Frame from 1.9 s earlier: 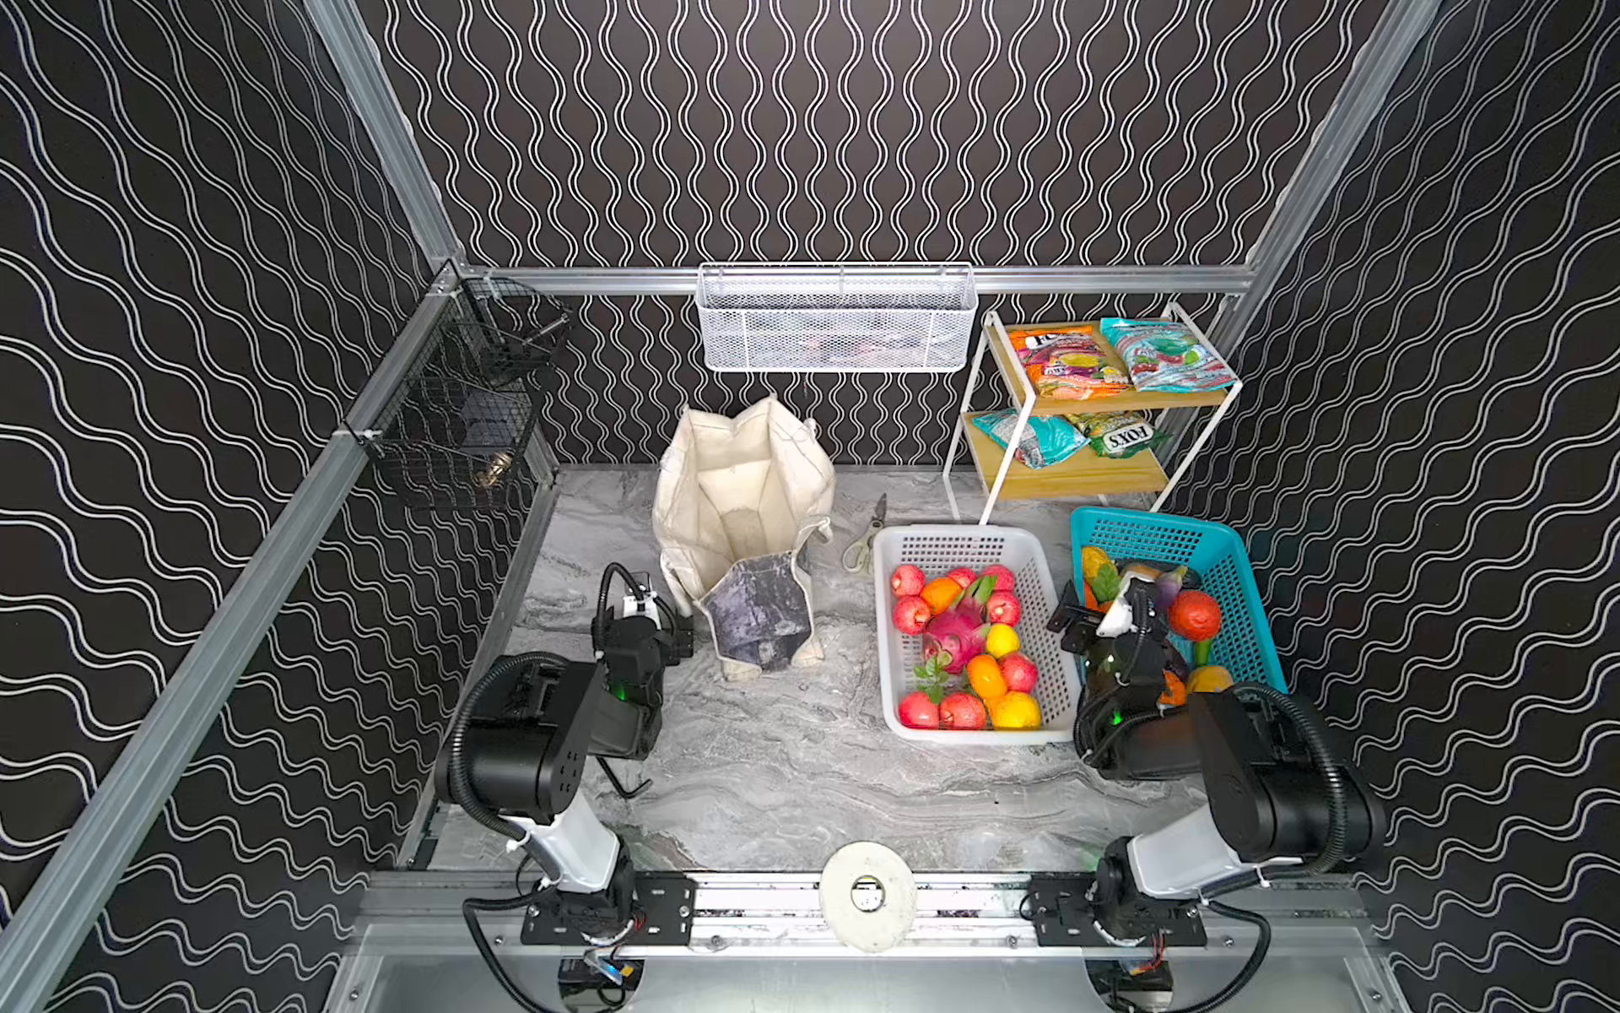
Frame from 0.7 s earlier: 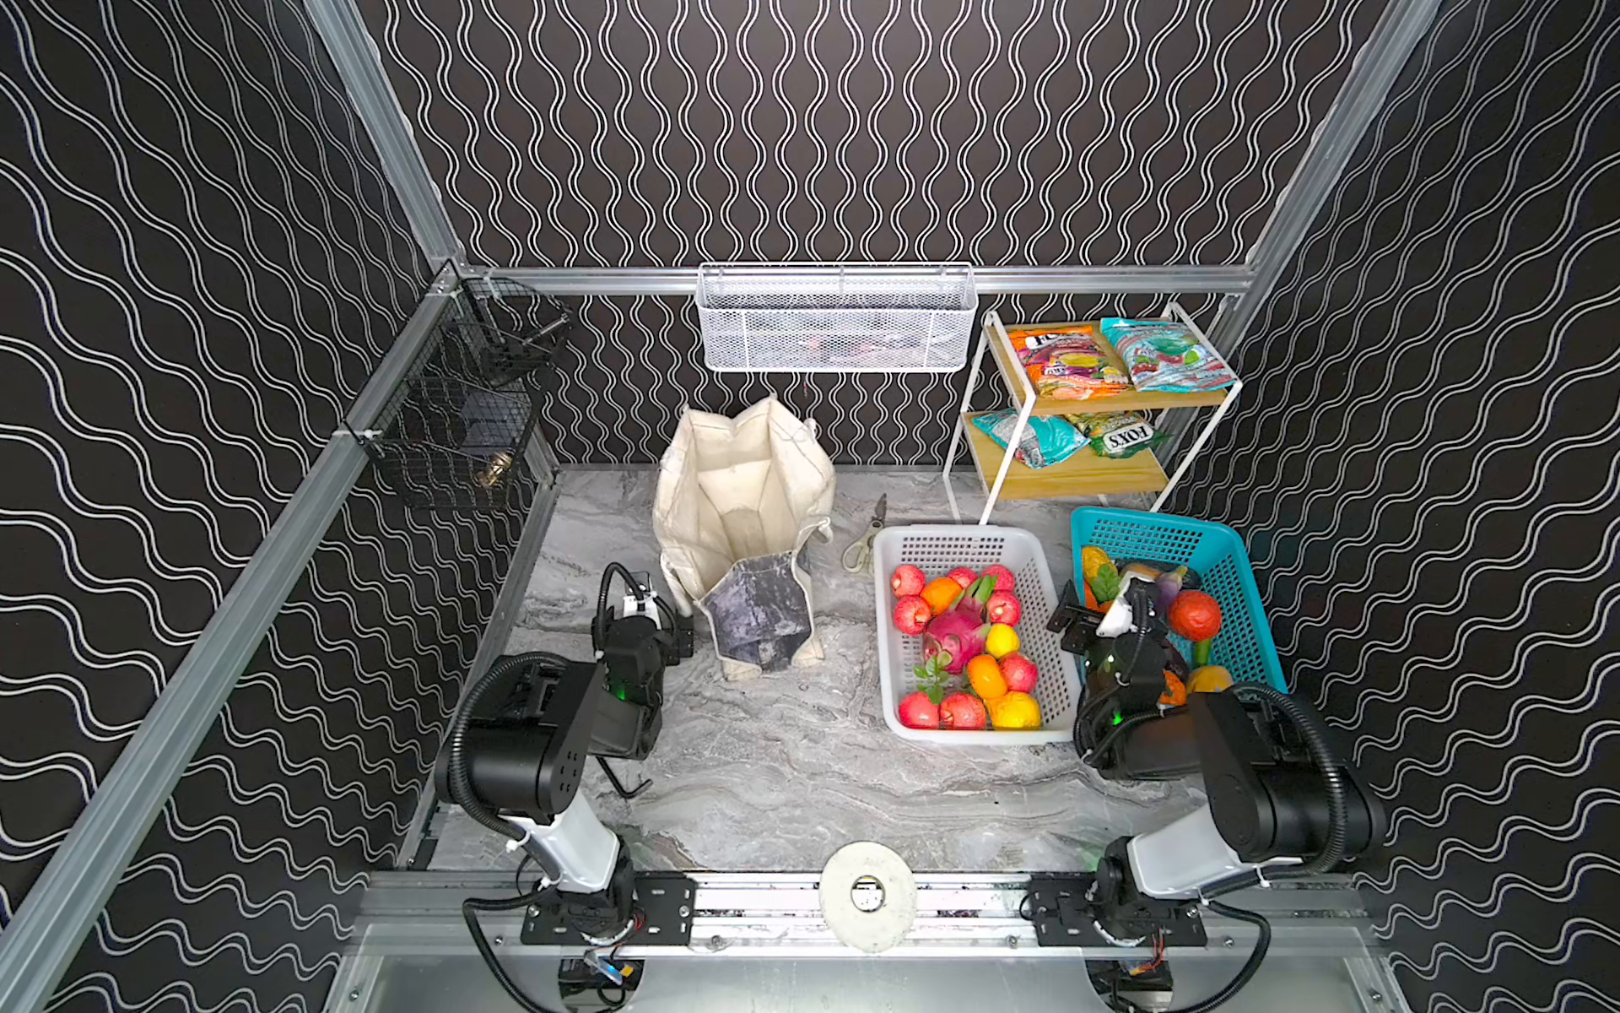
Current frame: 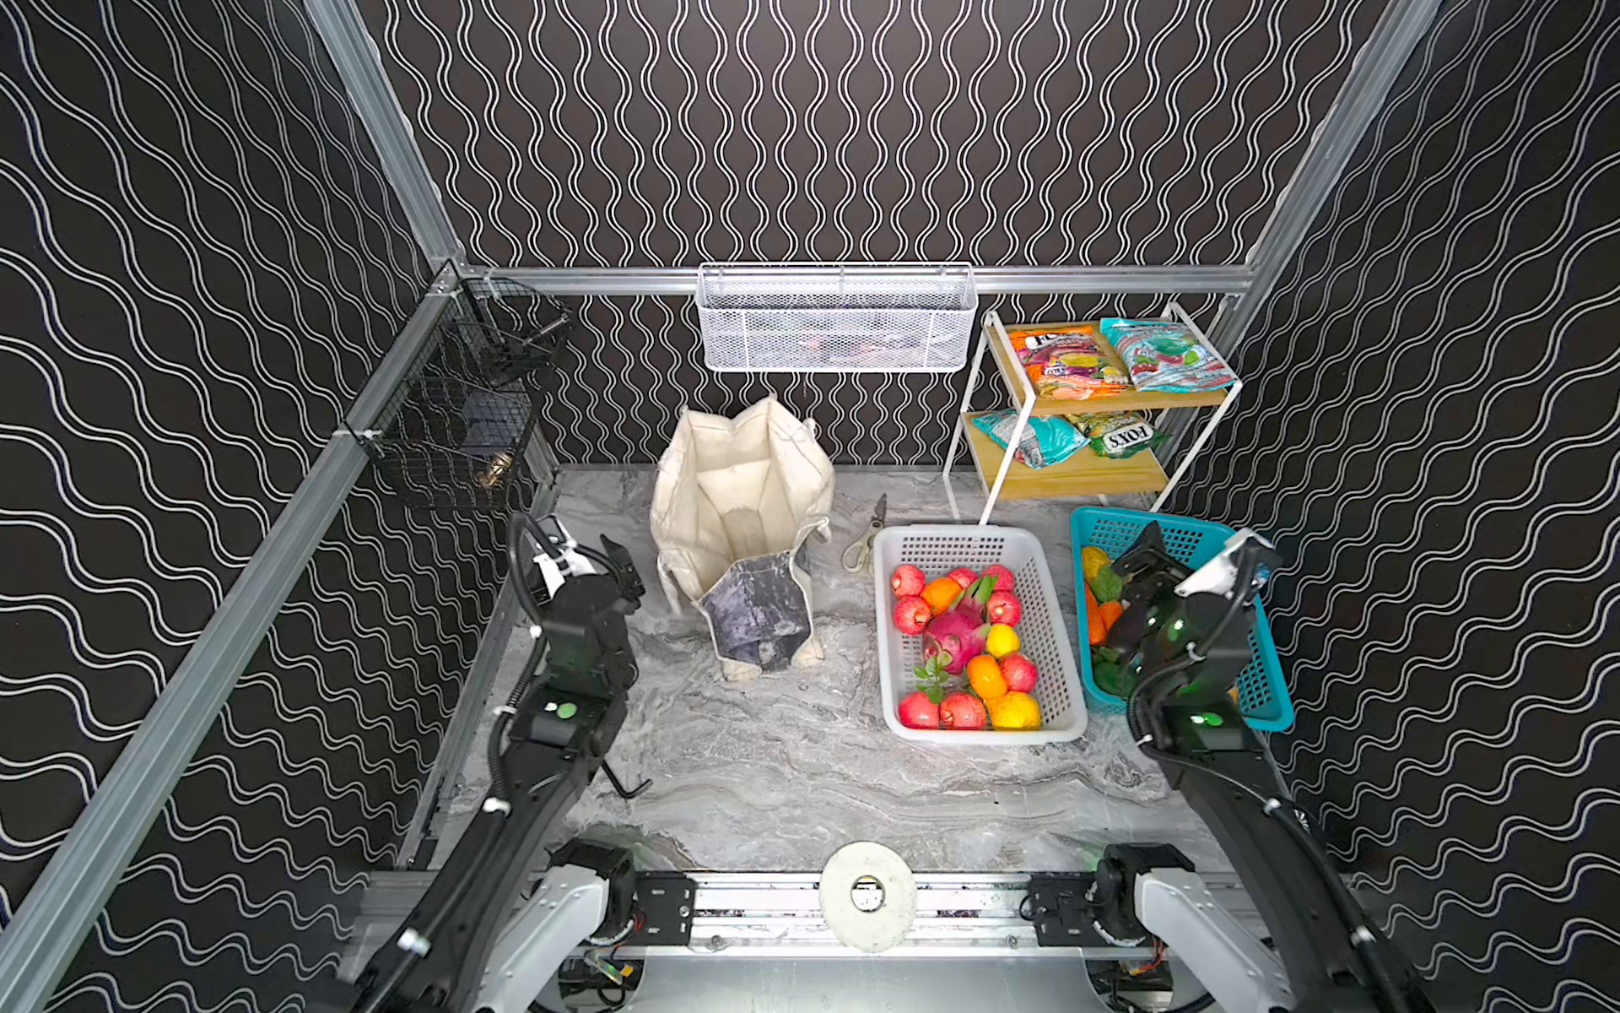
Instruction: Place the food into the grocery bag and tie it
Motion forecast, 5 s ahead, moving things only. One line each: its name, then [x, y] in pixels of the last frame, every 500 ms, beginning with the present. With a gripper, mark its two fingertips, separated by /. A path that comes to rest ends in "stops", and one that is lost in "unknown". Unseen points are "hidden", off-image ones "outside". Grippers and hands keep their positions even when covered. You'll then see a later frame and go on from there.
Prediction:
cream canvas tote bag: [744, 532] [744, 532] [744, 532] [744, 532] [744, 532] [744, 532] [744, 532] [746, 532] [752, 534] [760, 561] [767, 638]
white plastic basket: [975, 633] [976, 633] [989, 633] [1002, 633] stops
pink dragon fruit: [957, 631] [958, 630] [970, 630] [982, 629] stops
small yellow lemon: [1000, 641] [1001, 641] [1013, 640] [1025, 639] stops
robot's left gripper: [539, 560]/[598, 536] [564, 627]/[616, 605] [588, 646]/[640, 627] [593, 646]/[644, 627] [595, 647]/[650, 626] [619, 569]/[679, 551] [642, 541]/[684, 529] [661, 531]/[676, 527] [653, 525]/[654, 525] [597, 566]/[598, 566] [628, 620]/[629, 620]
robot's right gripper: [1152, 526]/[1218, 564] [988, 550]/[1046, 560] [873, 626]/[930, 618] [885, 621]/[935, 620] [907, 606]/[961, 611] [900, 573]/[962, 578] [878, 533]/[939, 539] [815, 472]/[865, 480] [826, 477]/[826, 477] [931, 518]/[932, 518] [912, 585]/[912, 585]

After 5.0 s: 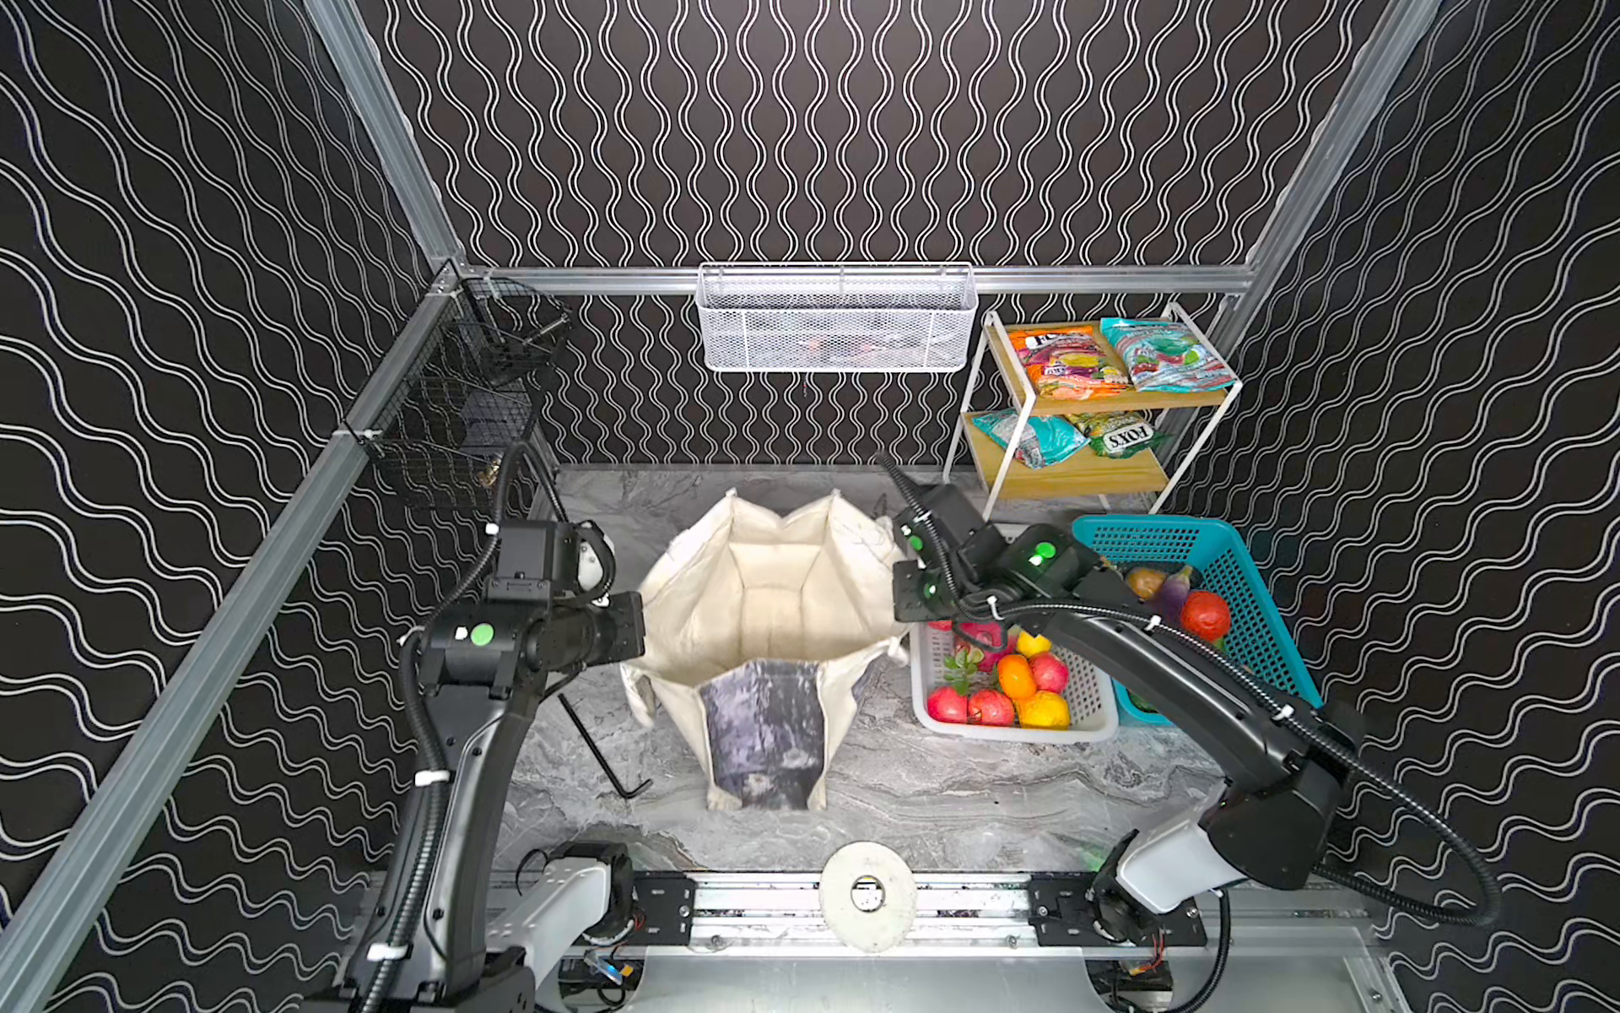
robot's left gripper: [631, 625]/[632, 625] [648, 652]/[680, 644] [654, 632]/[682, 624] [670, 600]/[671, 600] [656, 594]/[693, 586] [652, 616]/[678, 612] [662, 614]/[663, 614] stops
robot's right gripper: [909, 590]/[910, 589] [909, 620]/[915, 619] [890, 629]/[913, 626] [888, 592]/[889, 592] [886, 593]/[900, 592] [877, 590]/[894, 589] [877, 570]/[928, 566] [976, 577]/[1038, 584] [993, 653]/[1057, 658] [996, 674]/[1050, 675] [987, 676]/[1041, 675]

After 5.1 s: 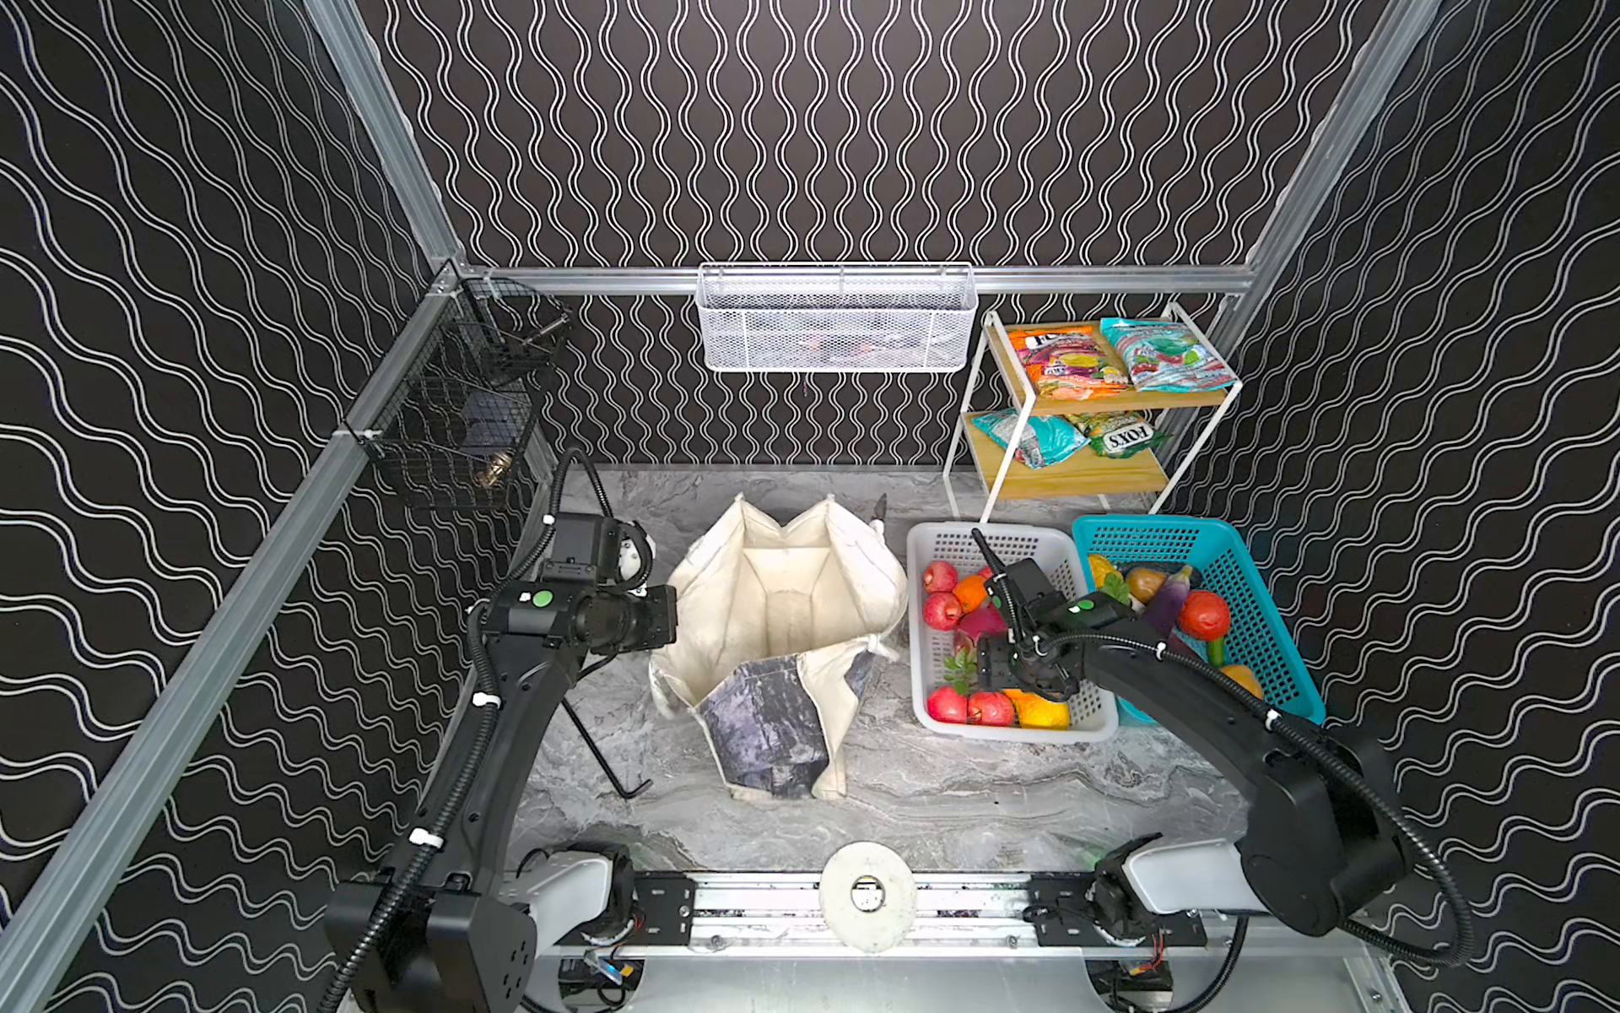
orange fruit with green leaves: [1010, 676] [1010, 676] [1010, 664] [920, 598] [831, 532] [790, 580] [787, 613] [787, 620] hidden hidden [782, 650]
robot's right gripper: [988, 676]/[1040, 675] [993, 677]/[1031, 675] [1009, 664]/[1035, 665] [1024, 595]/[1052, 599] [858, 497]/[884, 496] [796, 581]/[821, 576] [794, 601]/[818, 596] [783, 628]/[806, 621] [789, 648]/[812, 642] [789, 663]/[815, 656] [784, 653]/[832, 641]

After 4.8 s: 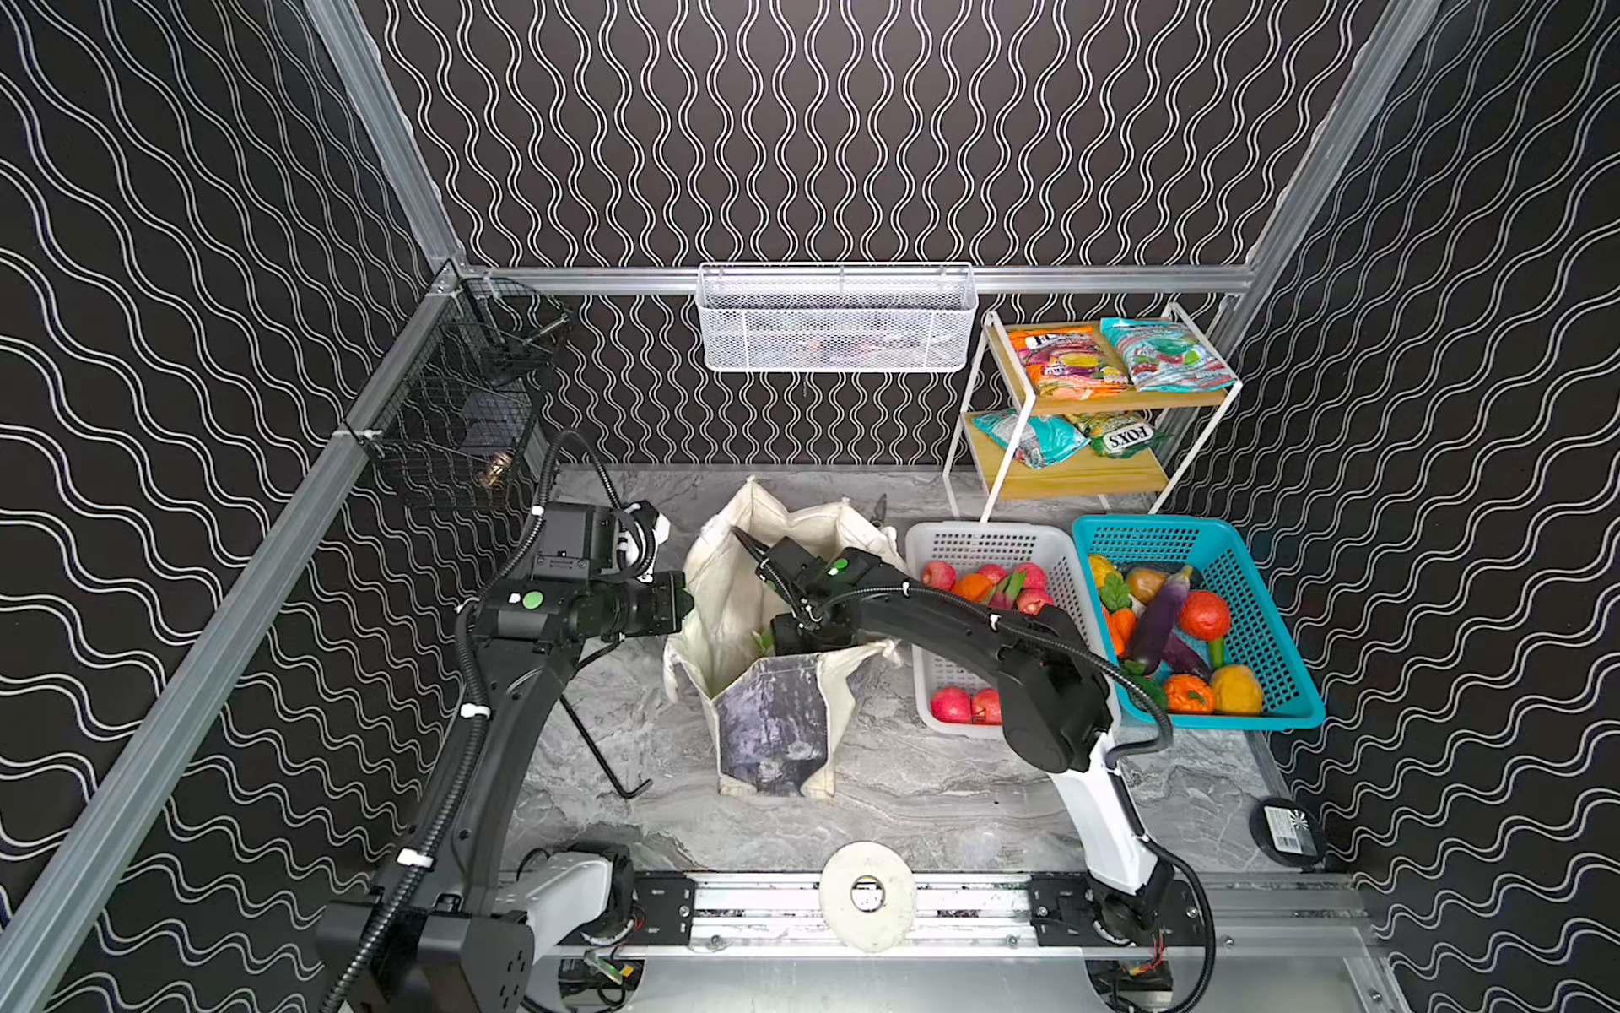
robot's right gripper: [783, 658]/[822, 648] [774, 617]/[827, 604] [795, 543]/[855, 531] [948, 567]/[1014, 572] [969, 602]/[1027, 635] [981, 603]/[1031, 649] [980, 606]/[1028, 650] [967, 612]/[1015, 654] stops

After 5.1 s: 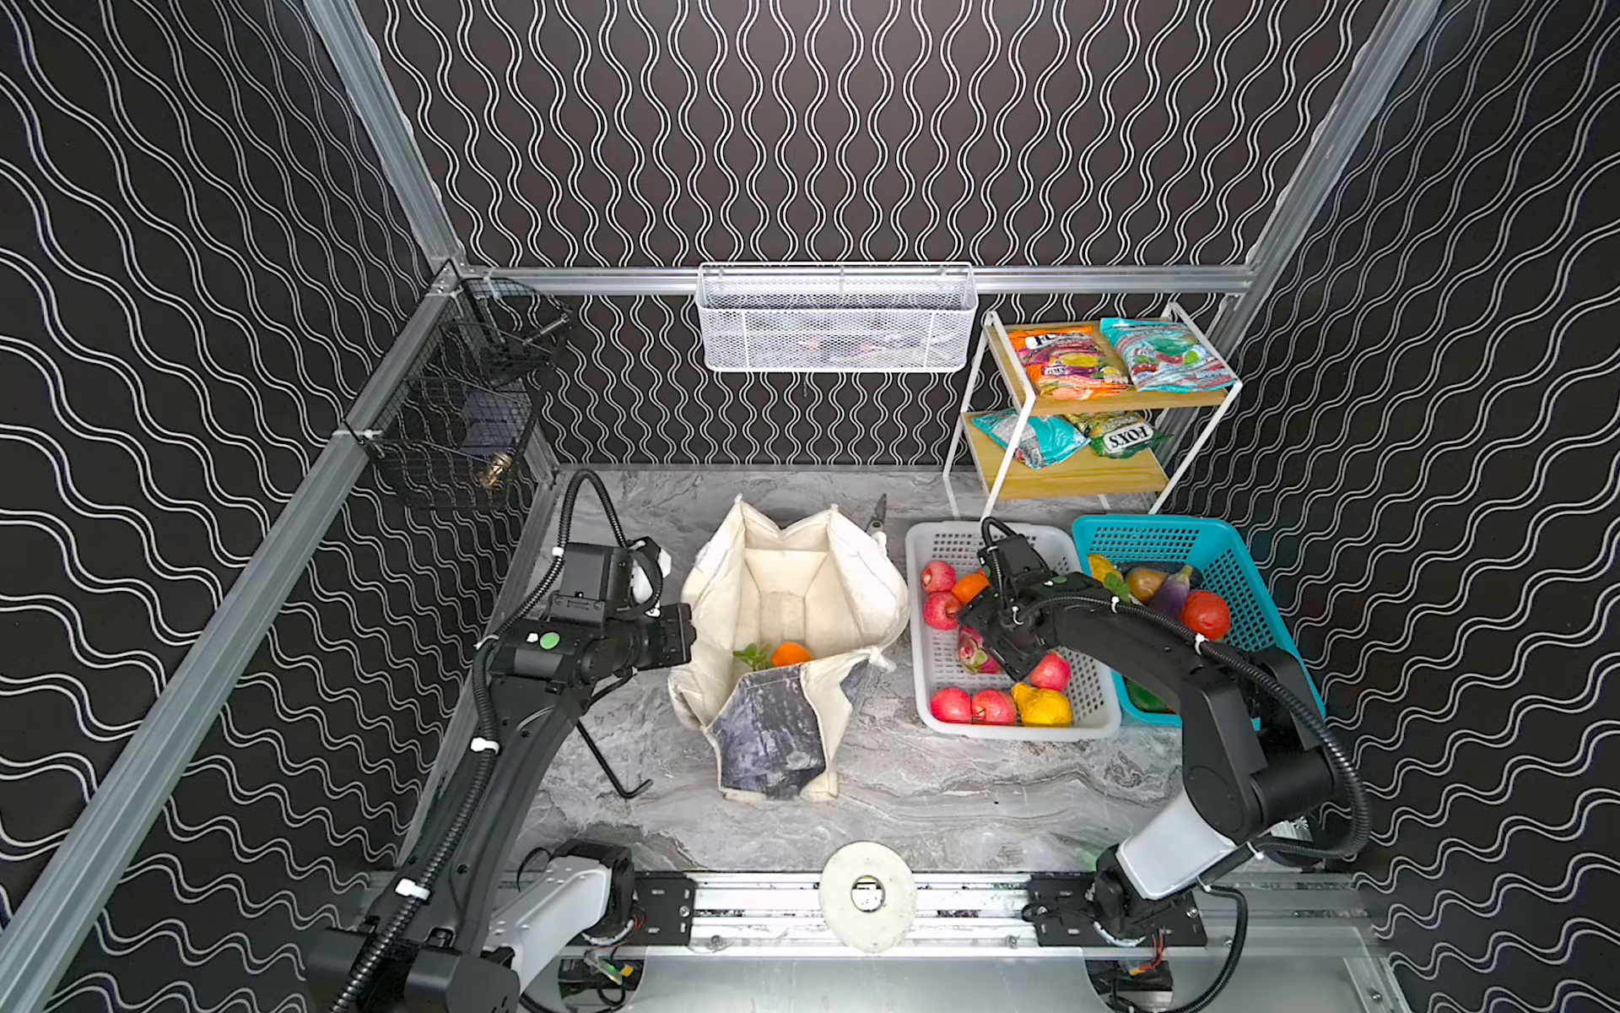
pink dragon fruit: [987, 631] [910, 578] [833, 525] [779, 554] [774, 580] [782, 605] [774, 629] [771, 643] [776, 649] [781, 653] [789, 652]
robot's right gripper: [968, 624]/[1005, 659] [975, 551]/[1015, 585] [827, 532]/[880, 531] [747, 605]/[794, 580] [779, 608]/[821, 582] [789, 644]/[827, 613] [782, 673]/[816, 639] [791, 694]/[824, 659] [796, 700]/[829, 666] [792, 701]/[836, 660] [770, 647]/[820, 608]

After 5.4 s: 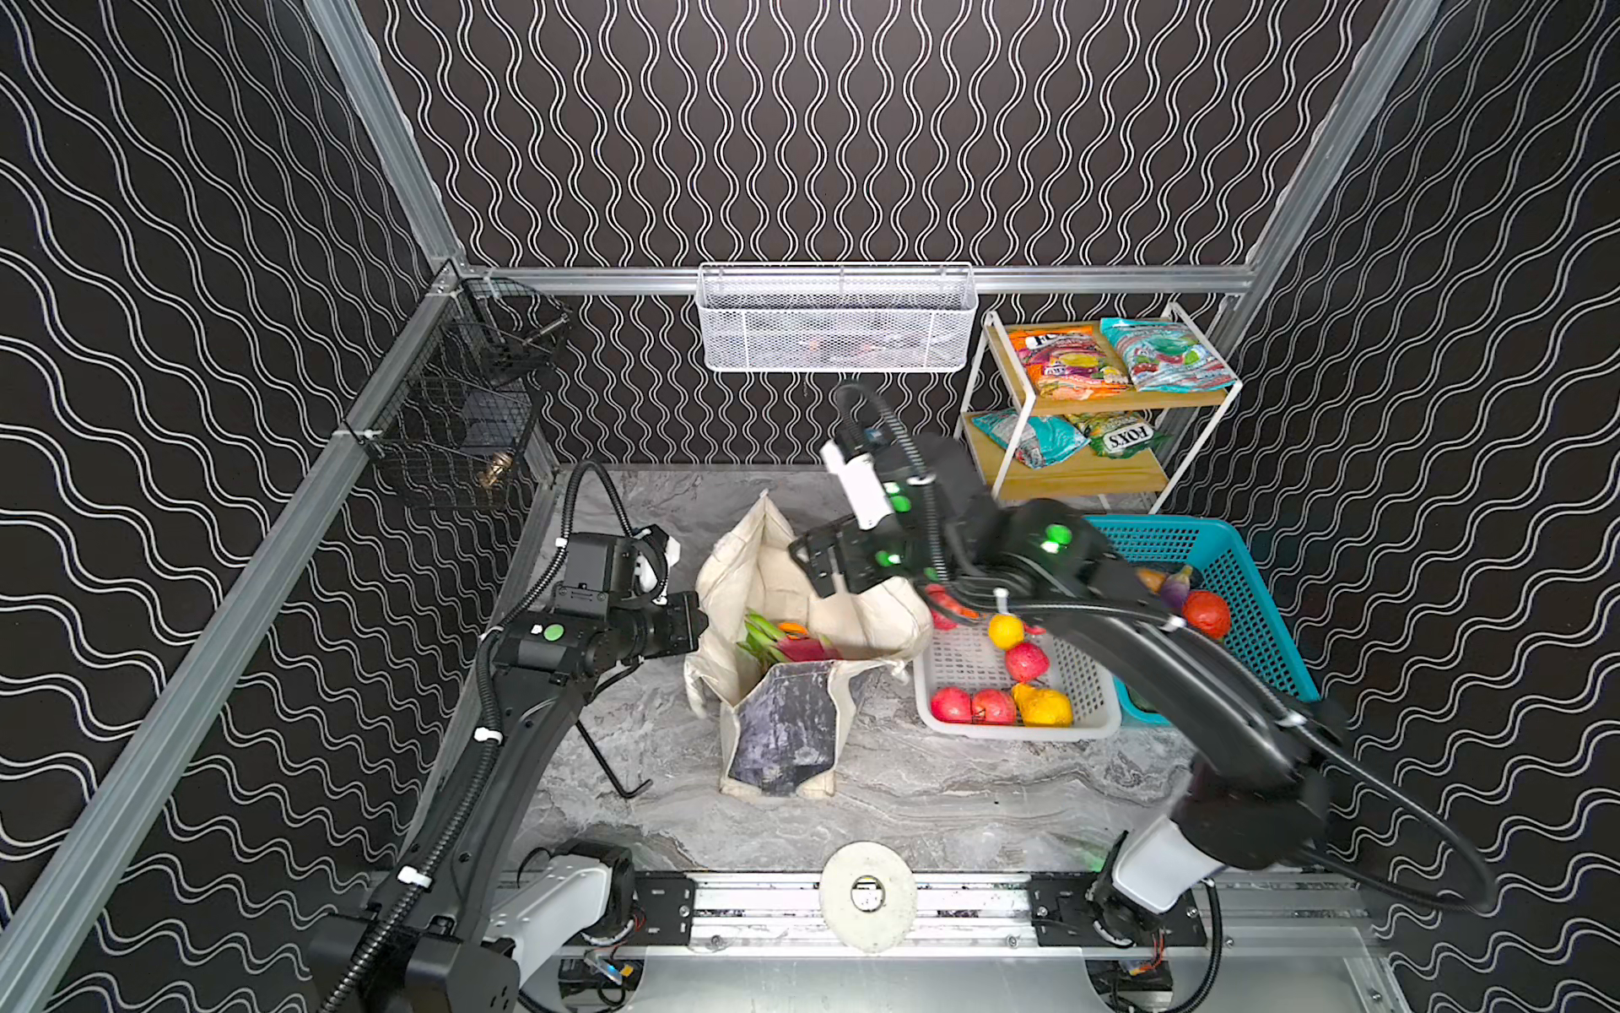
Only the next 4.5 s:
robot's right gripper: [794, 550]/[858, 517] [955, 573]/[1027, 575] [968, 596]/[1034, 609] [980, 593]/[1044, 613] [993, 620]/[1057, 638] [994, 643]/[1056, 658] [987, 651]/[1047, 664] [989, 657]/[1038, 668] [994, 653]/[1029, 662] [995, 638]/[1028, 647]

